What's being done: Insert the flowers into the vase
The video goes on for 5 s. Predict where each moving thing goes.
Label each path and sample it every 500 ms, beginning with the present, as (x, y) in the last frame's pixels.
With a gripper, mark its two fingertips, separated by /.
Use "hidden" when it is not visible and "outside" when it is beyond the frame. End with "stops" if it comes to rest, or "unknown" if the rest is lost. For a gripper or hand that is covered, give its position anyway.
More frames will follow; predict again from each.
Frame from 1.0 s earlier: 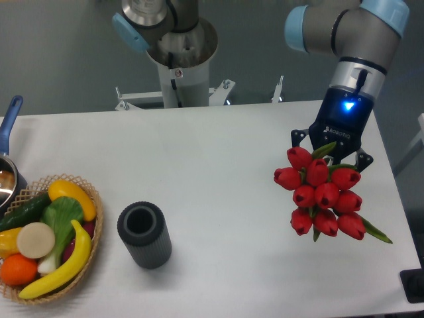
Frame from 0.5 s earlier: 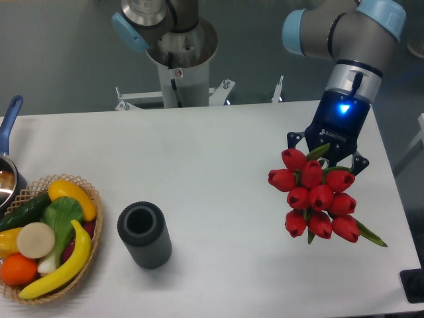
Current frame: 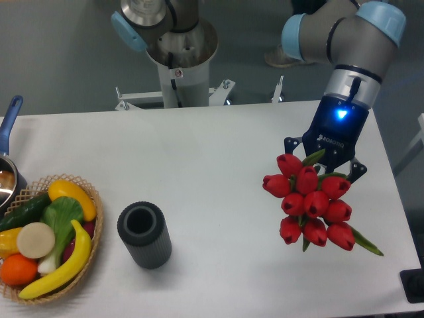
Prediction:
red tulip bouquet: (311, 202) (244, 179) (177, 157) (127, 156) (98, 165) (104, 181) (110, 199) (116, 207) (121, 212) (127, 217) (133, 219)
gripper: (316, 206)/(298, 199) (263, 218)/(247, 207) (182, 191)/(169, 176) (111, 182)/(102, 166) (103, 197)/(95, 181) (108, 209)/(100, 193) (111, 222)/(104, 207) (118, 224)/(110, 209) (122, 227)/(115, 213) (128, 233)/(121, 218) (131, 236)/(123, 221)

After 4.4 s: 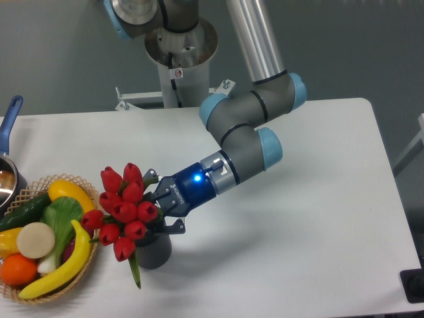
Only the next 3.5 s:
red tulip bouquet: (126, 216) (132, 219) (138, 221) (141, 223) stops
gripper: (128, 232)/(121, 218) (131, 236)/(123, 221) (140, 241)/(126, 216) (153, 243)/(132, 206) (174, 234)/(149, 201) (259, 212)/(225, 191) (335, 149)/(296, 137) (346, 111)/(313, 91)

